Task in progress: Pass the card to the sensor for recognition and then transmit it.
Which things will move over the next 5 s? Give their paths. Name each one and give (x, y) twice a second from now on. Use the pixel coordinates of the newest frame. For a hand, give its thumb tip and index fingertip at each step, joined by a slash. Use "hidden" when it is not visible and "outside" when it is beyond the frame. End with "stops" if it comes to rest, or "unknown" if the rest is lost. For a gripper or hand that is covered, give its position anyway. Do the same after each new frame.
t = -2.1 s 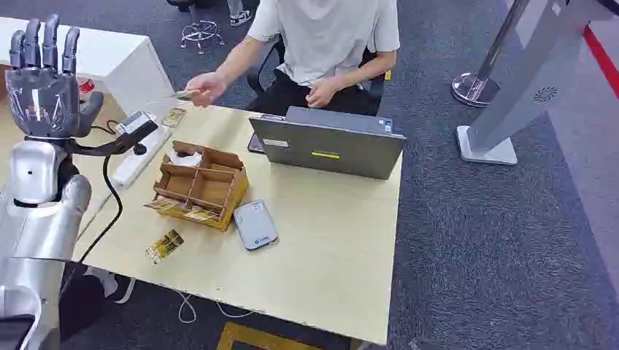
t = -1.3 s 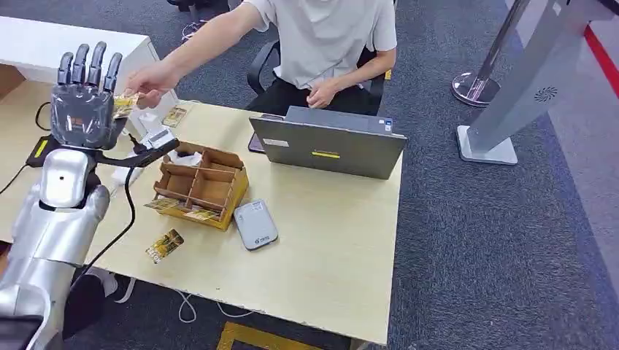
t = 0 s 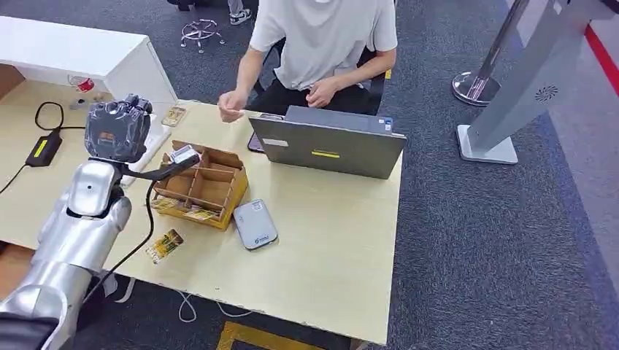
yellow printed card: hidden hidden hidden hidden hidden hidden (228, 127) (207, 94) (200, 89) (225, 122) hidden
robot hand: (146, 117)/(148, 104) (200, 152)/(205, 141) (245, 188)/(252, 178) (254, 202)/(262, 191) (254, 210)/(262, 199) (254, 219)/(263, 206) (226, 135)/(234, 122) (206, 102)/(212, 88) (198, 95)/(207, 52) (209, 136)/(219, 80) (218, 199)/(227, 148)
human hand on the left: (226, 107)/(220, 105) (243, 117)/(237, 119) (243, 116)/(237, 119) (243, 116)/(237, 119) (243, 116)/(238, 119) (244, 116)/(238, 119) (230, 111)/(227, 108) (200, 56)/(197, 75) (200, 84)/(200, 92) (220, 118)/(208, 120) (219, 125)/(203, 130)

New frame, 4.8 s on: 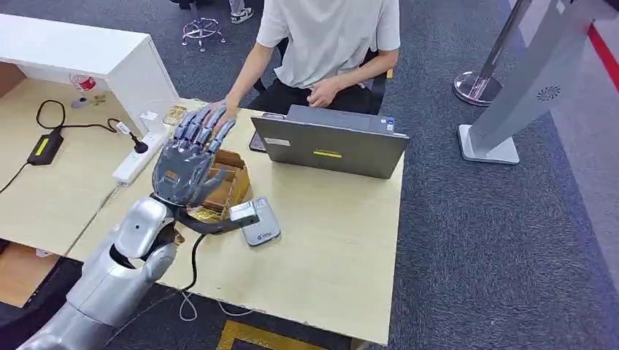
robot hand: (224, 172)/(233, 121) (208, 239)/(217, 189) (186, 241)/(186, 195) (171, 228)/(176, 177) (192, 218)/(199, 167) (205, 221)/(214, 170) (209, 222)/(217, 175) (209, 221)/(216, 185) (209, 219)/(215, 194) stops

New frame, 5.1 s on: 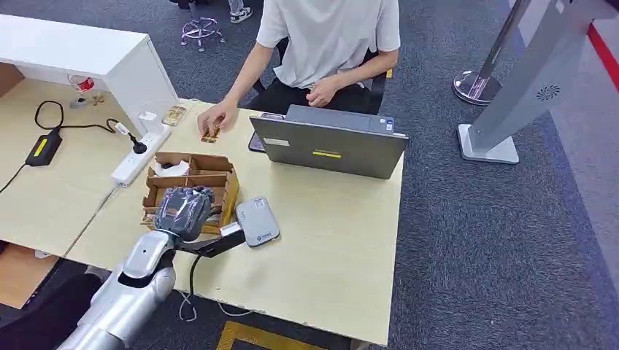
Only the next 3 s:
yellow printed card: (208, 211) (201, 169) (194, 126) (187, 84) (183, 75) (175, 118) hidden
robot hand: (208, 215)/(211, 194) (199, 173)/(202, 151) (189, 132)/(193, 109) (180, 91)/(184, 66) (179, 73)/(182, 36) (175, 86)/(180, 23) (176, 96)/(174, 35)
human hand on the left: (220, 128)/(202, 134) (211, 114)/(196, 124) (201, 101)/(190, 114) (192, 88)/(184, 104) (196, 75)/(185, 90) (218, 127)/(193, 141) (221, 140)/(197, 150)

